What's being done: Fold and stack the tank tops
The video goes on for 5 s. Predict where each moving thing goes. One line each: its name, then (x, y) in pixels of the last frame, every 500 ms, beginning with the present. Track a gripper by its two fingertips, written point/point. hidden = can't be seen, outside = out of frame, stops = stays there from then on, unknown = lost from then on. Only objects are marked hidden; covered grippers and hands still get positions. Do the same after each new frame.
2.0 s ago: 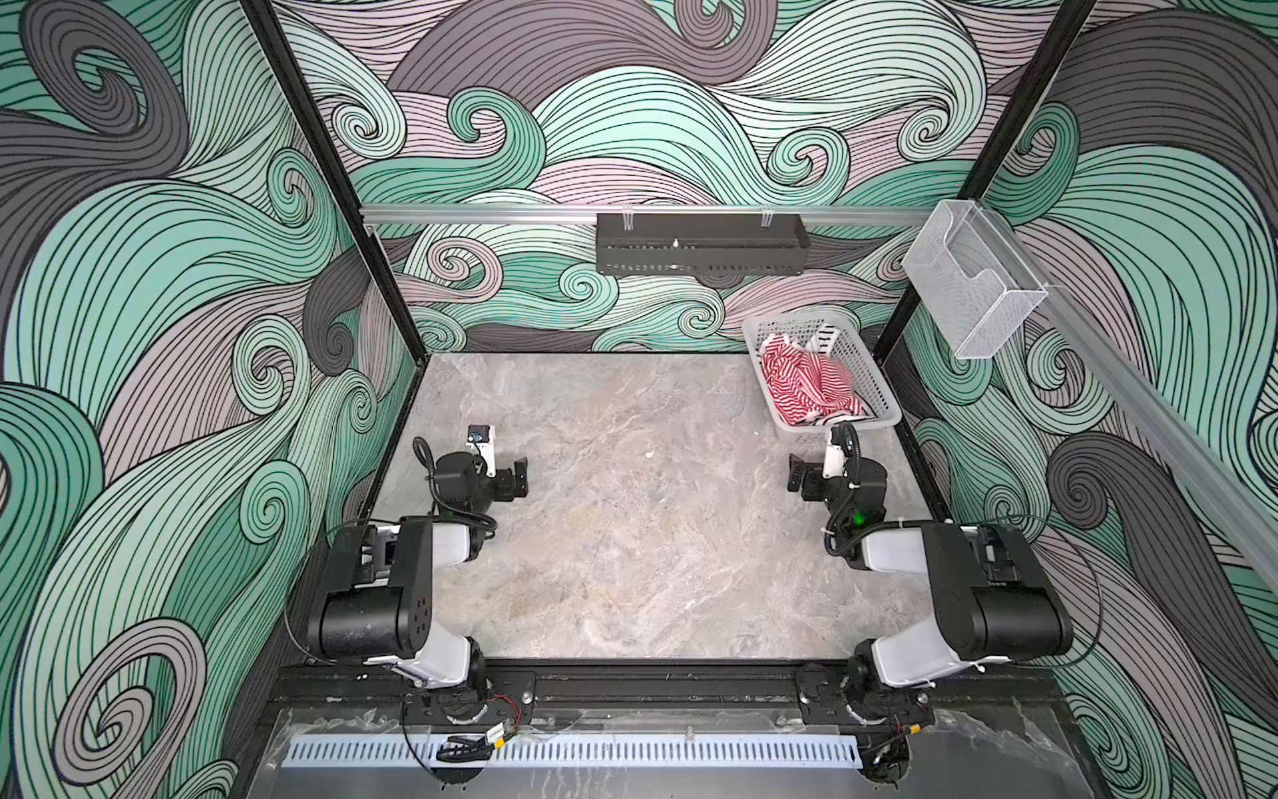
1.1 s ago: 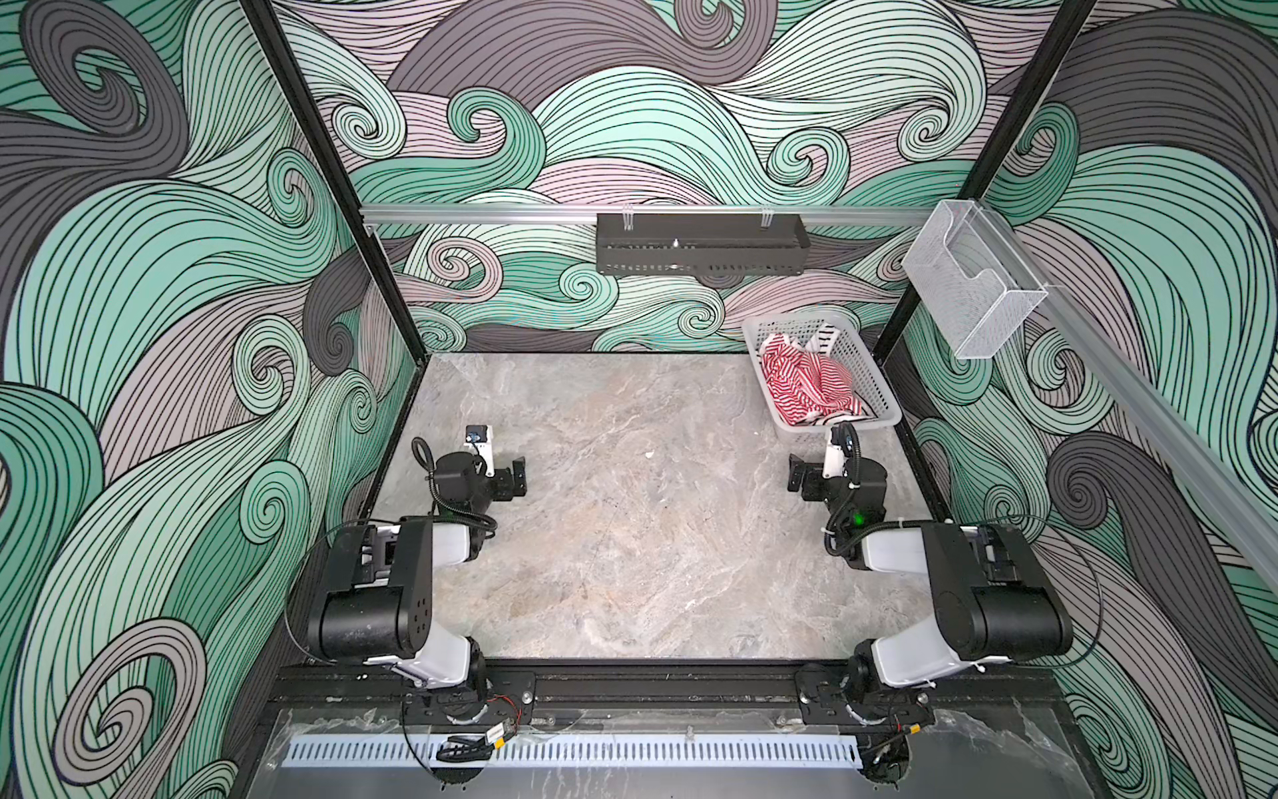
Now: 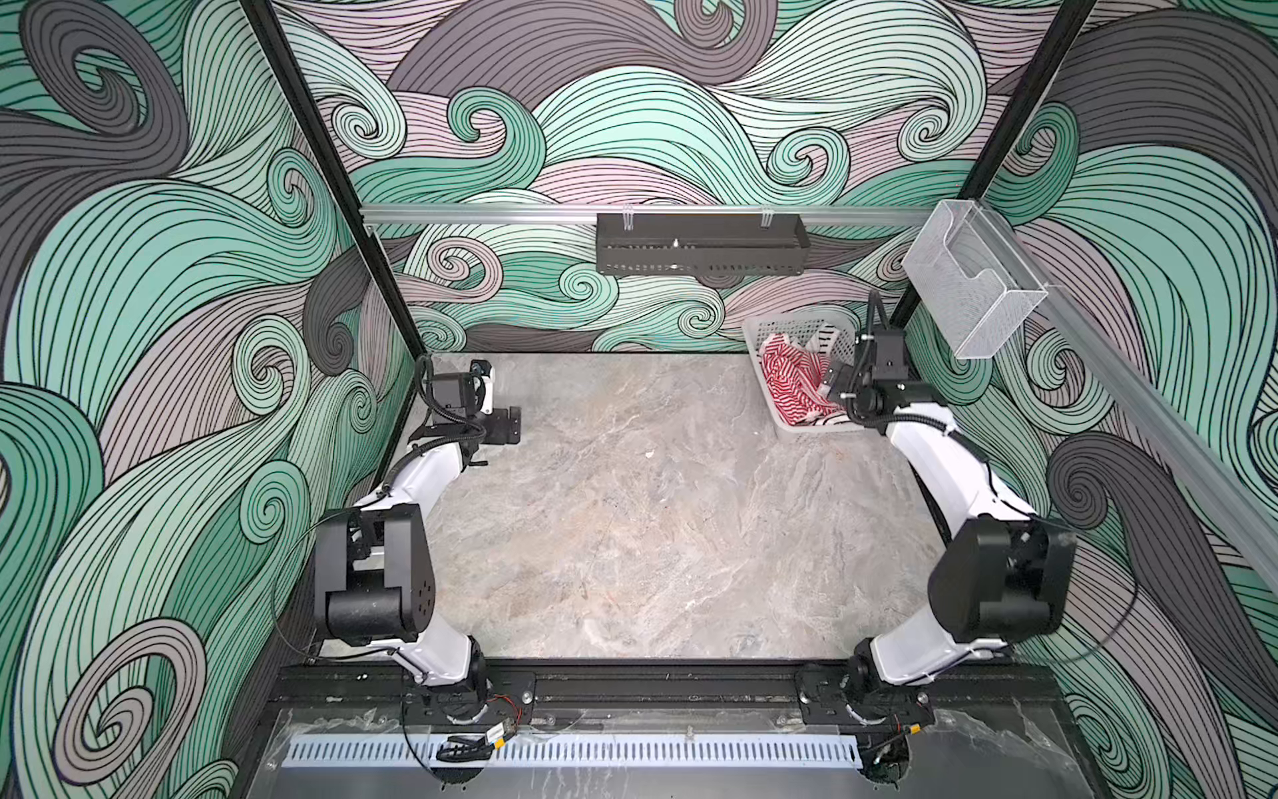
red and white striped tank top: (807, 384) (807, 384) (807, 384) (807, 384) (807, 384) (807, 384) (807, 384) (808, 380) (804, 370) (657, 398) (619, 449)
left gripper: (519, 411)/(517, 439) (525, 425)/(521, 456) (530, 434)/(524, 466) (532, 436)/(526, 468) (533, 437)/(527, 469) (533, 437)/(527, 469) (533, 437)/(527, 469) (533, 437)/(527, 469) (535, 436)/(529, 468) (534, 432)/(528, 466) (540, 440)/(532, 472)
right gripper: (833, 376)/(833, 401) (828, 374)/(831, 400) (827, 375)/(834, 400) (832, 378)/(841, 402) (837, 382)/(849, 403) (833, 384)/(845, 405) (831, 382)/(840, 396) (826, 333)/(829, 341) (782, 250)/(784, 258) (642, 248)/(644, 256) (657, 355)/(660, 362)

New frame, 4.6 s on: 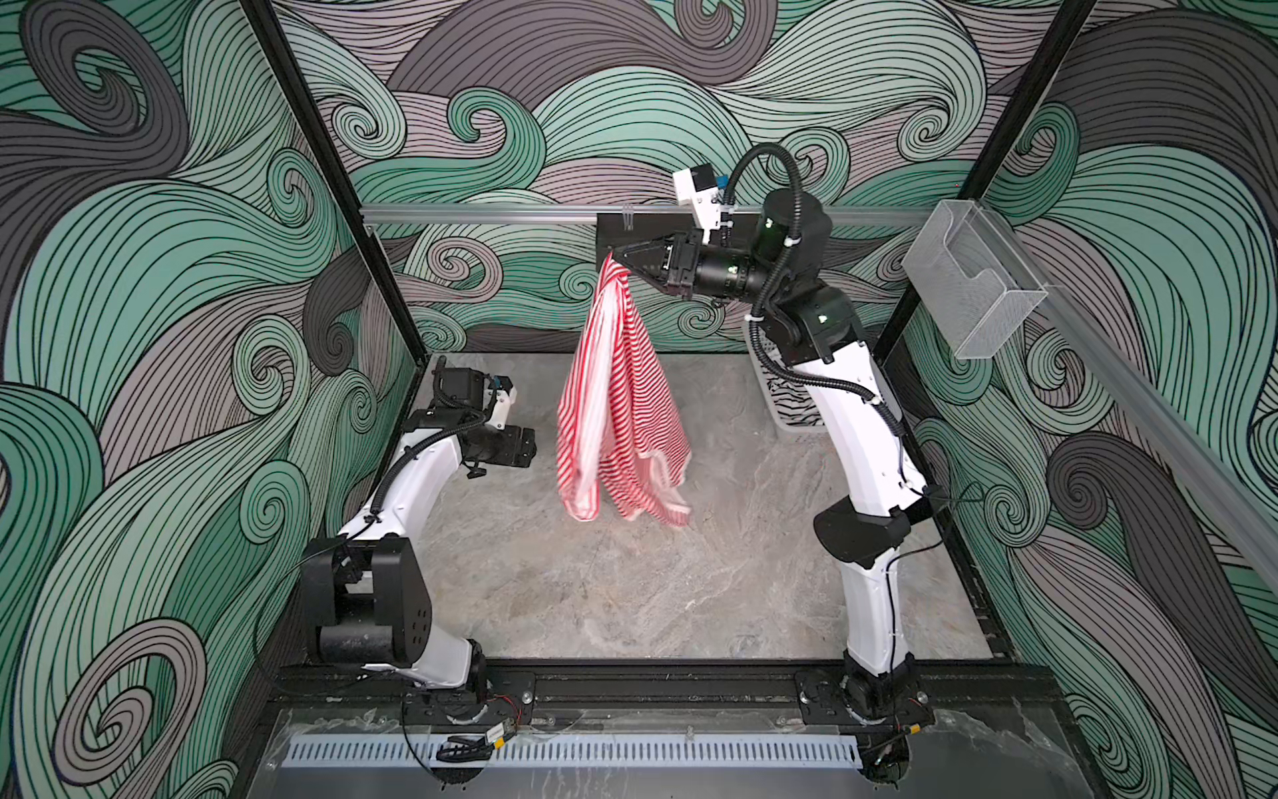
red and white striped tank top: (621, 405) (619, 460) (622, 493) (629, 493) (629, 493) (628, 493) (627, 472) (625, 423) (641, 415) (624, 415) (617, 323)
left gripper: (533, 431)/(527, 465) (542, 443)/(533, 474) (566, 475)/(555, 501) (594, 514)/(582, 534) (591, 518)/(581, 533) (584, 512)/(578, 519) (562, 462)/(557, 468) (520, 375)/(515, 381) (482, 334)/(479, 341) (491, 296)/(489, 304) (484, 276)/(482, 284)
right gripper: (609, 252)/(611, 260) (669, 380)/(672, 387) (715, 464)/(718, 471) (729, 474)/(733, 481) (729, 475)/(733, 482) (730, 470)/(733, 478) (740, 430)/(742, 438) (764, 351)/(766, 359) (812, 328)/(814, 336) (765, 287)/(769, 294) (757, 263)/(761, 271)

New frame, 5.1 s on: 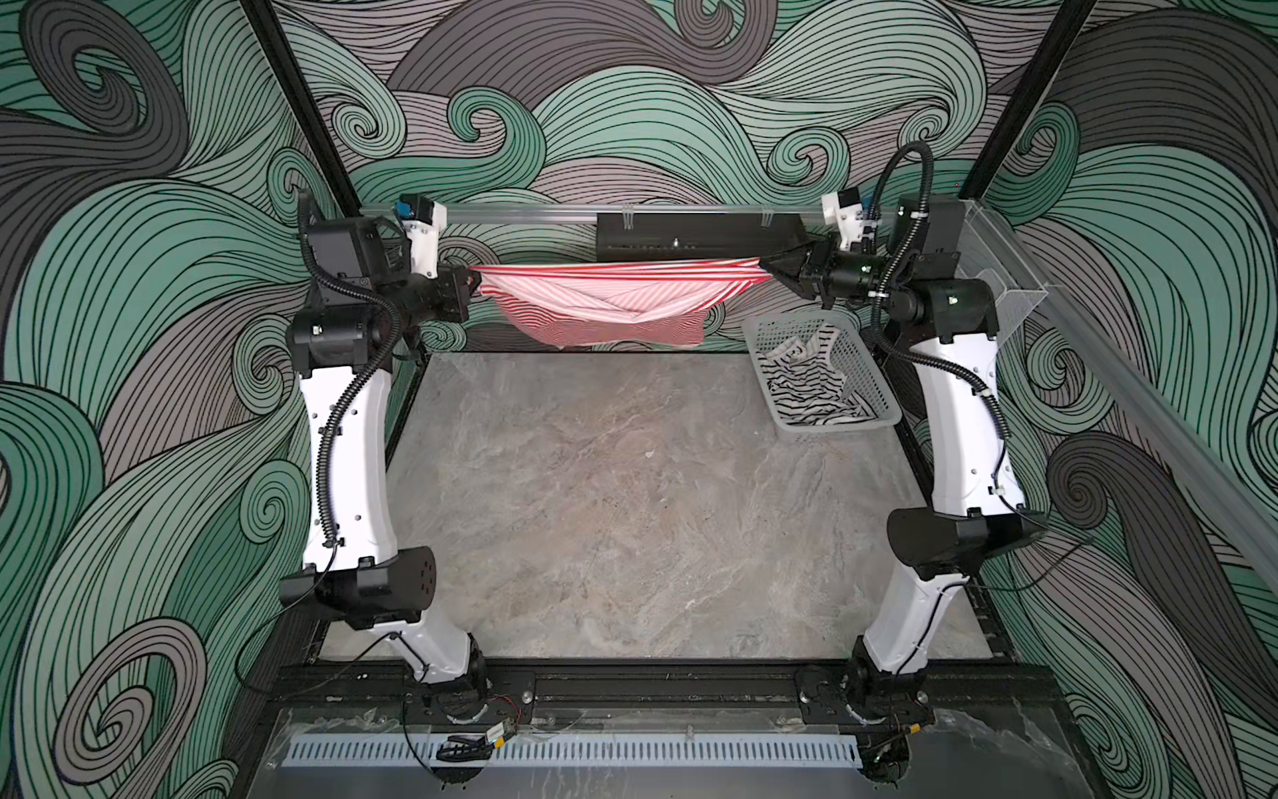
red and white striped tank top: (617, 300) (629, 409) (630, 438) (629, 446) stops
left gripper: (481, 274)/(479, 282) (526, 438)/(524, 446) (535, 491)/(531, 503) (535, 516)/(528, 532) (535, 526)/(528, 542) (537, 529)/(532, 541) (537, 529)/(533, 537) stops
right gripper: (759, 260)/(763, 268) (742, 421)/(746, 427) (737, 480)/(744, 489) (734, 514)/(746, 526) (727, 526)/(739, 539) (717, 525)/(725, 535) (711, 521)/(716, 528) (708, 511)/(712, 517) stops

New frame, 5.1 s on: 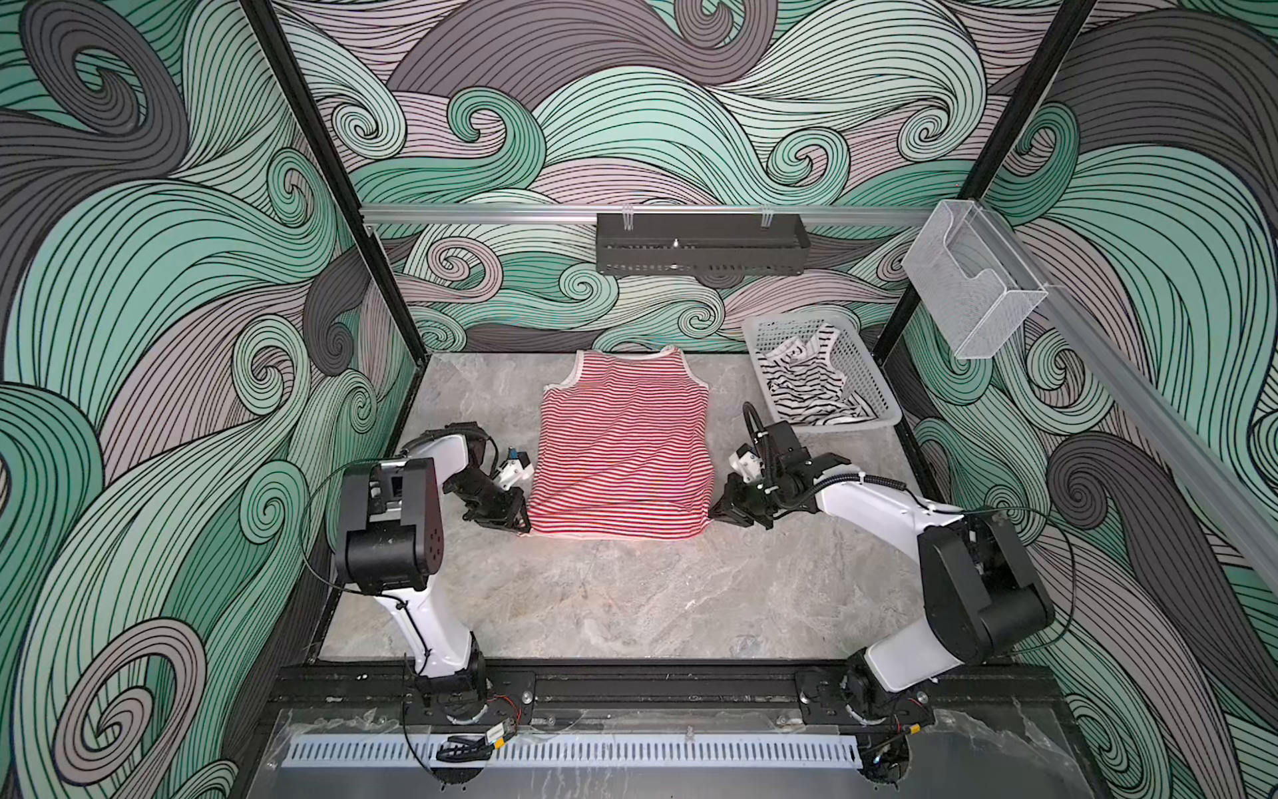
red and white striped tank top: (623, 447) (623, 447) (623, 447) (623, 447) (623, 447) (623, 447) (626, 433) (637, 422) (643, 419) (620, 425) (619, 325)
left gripper: (531, 525)/(527, 531) (527, 525)/(523, 531) (526, 527)/(523, 533) (527, 527)/(523, 533) (527, 527)/(523, 533) (526, 526)/(522, 532) (517, 481)/(513, 487) (498, 404)/(495, 411) (479, 333)/(477, 341) (469, 295)/(467, 303) (466, 262)/(464, 270)
right gripper: (707, 511)/(711, 517) (707, 511)/(711, 517) (707, 511)/(711, 517) (707, 510)/(711, 516) (707, 509)/(711, 515) (707, 509)/(711, 515) (740, 479)/(744, 486) (787, 416)/(790, 424) (814, 349)/(816, 356) (786, 293)/(788, 299) (772, 248)/(774, 255)

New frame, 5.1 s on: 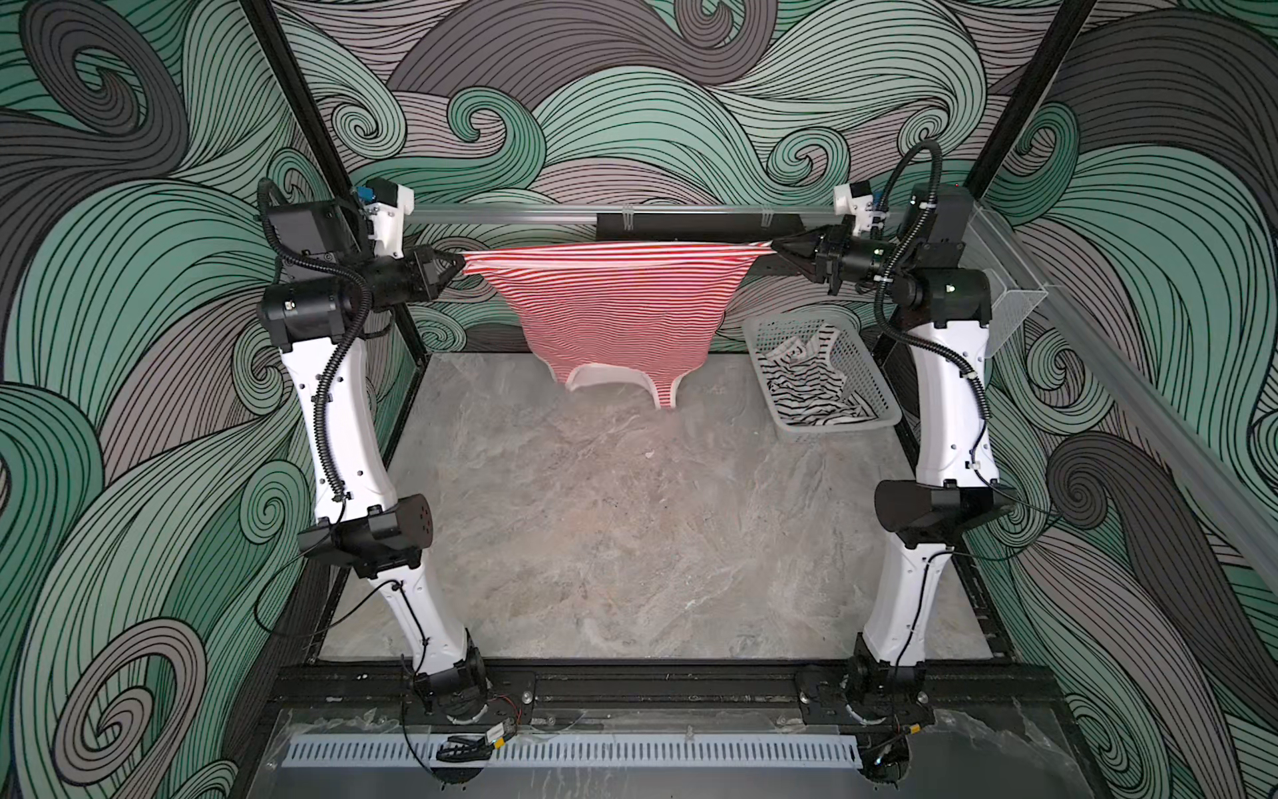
red and white striped tank top: (619, 310) (626, 383) (625, 451) (623, 479) (629, 488) (633, 493) (634, 491) (635, 486) (613, 489) (599, 493) (597, 493)
left gripper: (465, 258)/(463, 266) (503, 402)/(501, 410) (521, 523)/(517, 529) (519, 571)/(513, 577) (517, 571)/(506, 584) (528, 535)/(515, 550) (553, 471)/(541, 485) (568, 451)/(554, 464) (544, 489)/(530, 499) (536, 472)/(518, 484) (545, 453)/(528, 465)
right gripper: (771, 242)/(773, 250) (754, 384)/(758, 390) (751, 491)/(755, 499) (747, 535)/(751, 543) (752, 555)/(765, 567) (742, 562)/(759, 575) (722, 547)/(738, 558) (719, 531)/(735, 541) (698, 467)/(712, 477) (679, 466)/(696, 474) (662, 500)/(680, 508)

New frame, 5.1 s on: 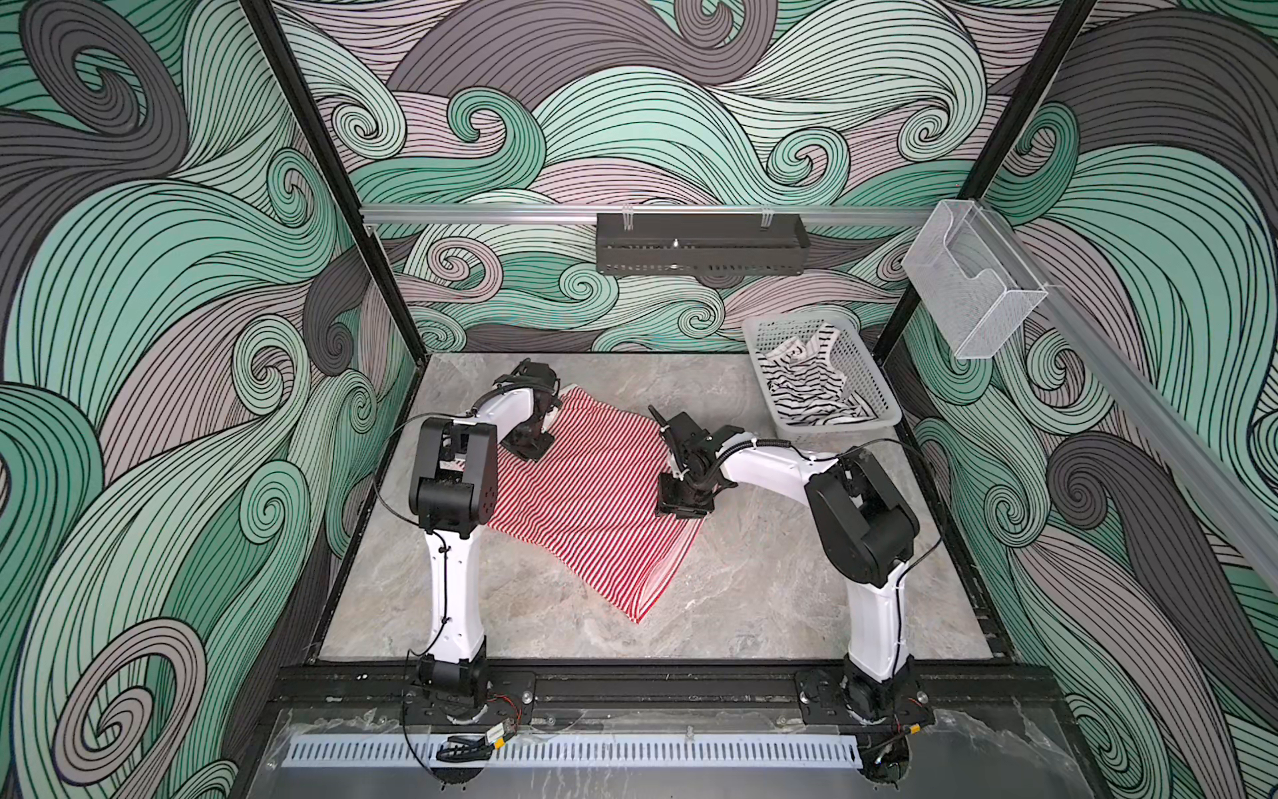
left gripper: (547, 449)/(531, 461) (536, 494)/(520, 506) (531, 513)/(514, 525) (529, 503)/(513, 514) (527, 495)/(513, 505) (527, 495)/(513, 505) (525, 495)/(511, 505) (522, 501)/(508, 511) (519, 510)/(505, 520) stops
right gripper: (659, 507)/(677, 515) (681, 464)/(697, 472) (703, 468)/(721, 476) (707, 474)/(724, 483) (707, 477)/(723, 485) (711, 481)/(725, 489) (713, 483)/(727, 491) (700, 497)/(715, 505) (703, 524)/(716, 532) (720, 535)/(732, 543) (725, 535)/(739, 543)

